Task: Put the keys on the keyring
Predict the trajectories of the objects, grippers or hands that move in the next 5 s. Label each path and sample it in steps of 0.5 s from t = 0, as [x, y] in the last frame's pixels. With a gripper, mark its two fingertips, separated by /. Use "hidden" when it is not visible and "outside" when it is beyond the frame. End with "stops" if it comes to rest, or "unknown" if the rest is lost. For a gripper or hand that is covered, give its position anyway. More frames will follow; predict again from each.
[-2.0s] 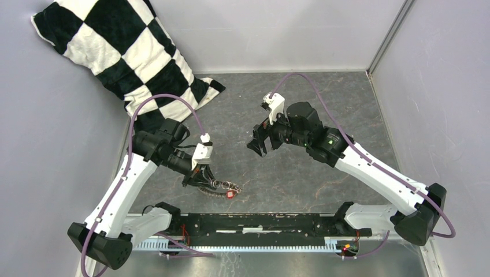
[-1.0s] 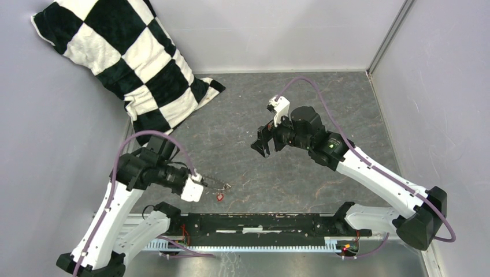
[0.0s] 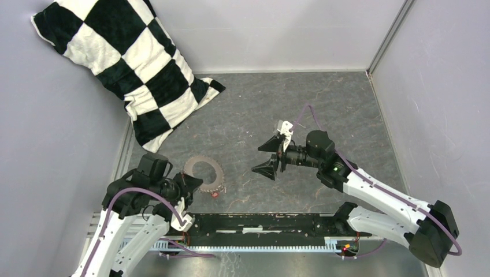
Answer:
large metal keyring disc: [204, 173] [212, 159] [212, 156] [212, 157] [211, 157] [211, 156] [217, 163] [247, 199] [209, 184] [202, 180] [199, 178]
key with red tag: [215, 194] [220, 184] [220, 184] [220, 185] [218, 185] [218, 184] [222, 186] [240, 191] [224, 169] hidden hidden
robot's left gripper: [202, 184]/[202, 184] [209, 171]/[209, 171] [209, 169]/[209, 169] [209, 170]/[209, 170] [209, 170]/[209, 170] [208, 169]/[208, 169] [208, 170]/[208, 170] [212, 171]/[203, 186] [223, 166]/[221, 177] [228, 166]/[227, 174] [227, 164]/[226, 175]
robot's right gripper: [252, 168]/[257, 149] [248, 182]/[247, 162] [243, 180]/[243, 166] [241, 175]/[240, 166] [239, 174]/[239, 170] [238, 175]/[238, 173] [236, 170]/[236, 170] [242, 180]/[242, 180] [238, 182]/[238, 182] [234, 180]/[234, 180] [239, 180]/[239, 180]

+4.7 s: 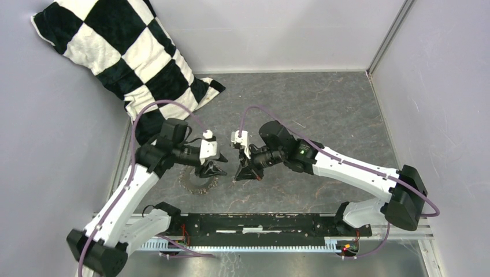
large metal keyring disc: [199, 178] [199, 178] [198, 178] [198, 178] [197, 178] [197, 178] [196, 178] [194, 179] [198, 172] [208, 169] [222, 161]
key with red tag: hidden hidden hidden hidden hidden hidden hidden hidden [215, 157] [216, 157] [228, 151]
robot's left gripper: [228, 162]/[227, 173] [225, 164]/[224, 172] [218, 157]/[218, 162] [212, 158]/[213, 161] [212, 157]/[212, 161] [212, 162]/[213, 167] [213, 164]/[213, 169] [214, 166]/[213, 172] [215, 159]/[215, 159] [216, 156]/[216, 156] [223, 147]/[223, 147]
robot's right gripper: [235, 178]/[235, 178] [238, 175]/[238, 175] [254, 172]/[254, 172] [255, 171]/[255, 171] [254, 171]/[254, 171] [253, 172]/[253, 172] [253, 172]/[253, 172] [254, 171]/[254, 171] [258, 168]/[258, 168] [262, 167]/[270, 158] [241, 158]/[248, 143]

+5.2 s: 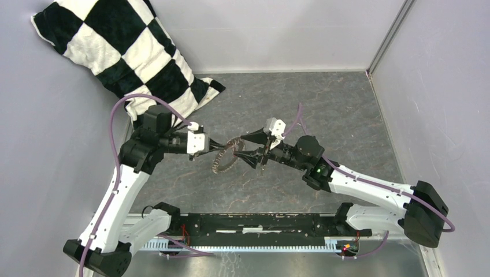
large metal keyring disc: [228, 155] [225, 161] [221, 166] [223, 162] [222, 161] [222, 159] [223, 162] [224, 164] [225, 162] [223, 165] [222, 165]
key with red tag: [234, 146] [231, 152] [229, 158] [226, 156] hidden hidden hidden [233, 152] [232, 155] stops
robot's right gripper: [234, 153]/[240, 138] [226, 154]/[230, 141] [228, 154]/[229, 149] [226, 156]/[227, 152] [226, 154]/[227, 148] [225, 153]/[227, 146] [222, 151]/[223, 147] [223, 153]/[226, 144] [223, 157]/[229, 140] [222, 164]/[227, 145] [226, 150]/[228, 144]

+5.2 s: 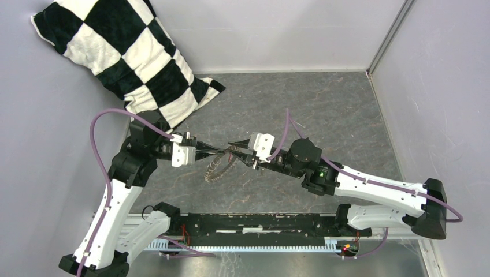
large metal keyring disc: [222, 165] [223, 165] [224, 165] [226, 162] [227, 163] [227, 168] [227, 176] [235, 171] [230, 171] [228, 173] [225, 171]
robot's left gripper: [226, 153]/[226, 153] [225, 154]/[225, 154] [225, 154]/[225, 154] [228, 147]/[228, 147] [227, 150]/[227, 150] [227, 155]/[227, 155] [228, 148]/[226, 162] [223, 157]/[223, 165] [225, 159]/[225, 162] [225, 162]/[225, 162] [223, 163]/[223, 163]
robot's right gripper: [225, 150]/[227, 144] [225, 153]/[228, 142] [226, 161]/[229, 150] [228, 156]/[231, 146] [225, 156]/[228, 147] [224, 156]/[226, 149] [224, 155]/[224, 155] [233, 156]/[233, 156] [229, 161]/[229, 161] [226, 162]/[226, 162] [230, 171]/[233, 148]

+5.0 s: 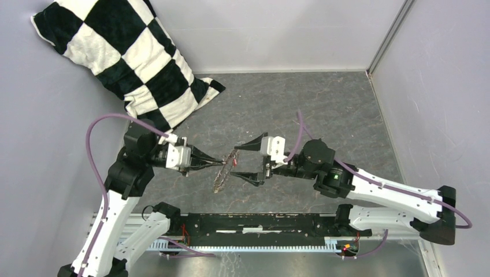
large metal keyring disc: [225, 171] [224, 180] [225, 183] [224, 181] [223, 172] [222, 172] [223, 175] [225, 179] [225, 182] [223, 182] [221, 181]
key with red tag: [235, 162] [228, 167] [224, 171] [228, 168] [232, 162] [227, 163] [225, 163] [226, 168] [227, 174] hidden hidden
robot's left gripper: [223, 163]/[223, 163] [221, 167]/[221, 167] [219, 171]/[219, 171] [219, 168]/[219, 168] [220, 159]/[220, 159] [221, 160]/[221, 160] [222, 158]/[222, 162] [225, 166]/[225, 170] [222, 173]/[221, 182] [220, 172]/[220, 179] [219, 169]/[219, 173]
robot's right gripper: [230, 171]/[234, 148] [235, 157]/[241, 134] [226, 160]/[231, 141] [232, 166]/[232, 155] [225, 165]/[225, 156] [221, 162]/[221, 162] [221, 158]/[221, 158] [223, 164]/[223, 164] [220, 171]/[220, 171] stops

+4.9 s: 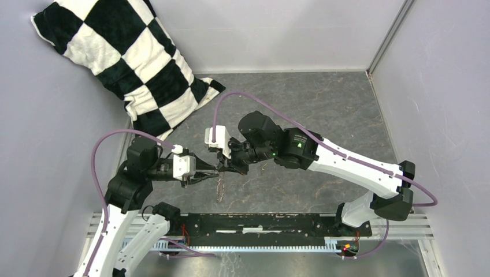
large metal keyring disc: [221, 182] [223, 178] [220, 180] [227, 183] [226, 187] [222, 189] [221, 194] [224, 196] [223, 197] [225, 193] [228, 189]
robot's left gripper: [219, 169]/[219, 174] [221, 169]/[221, 170] [219, 163]/[219, 171] [216, 158]/[217, 172] [218, 167]/[218, 172] [216, 164]/[216, 174] [215, 167]/[215, 179] [216, 176]/[216, 176] [219, 173]/[219, 173] [219, 168]/[219, 168] [211, 144]/[219, 166]

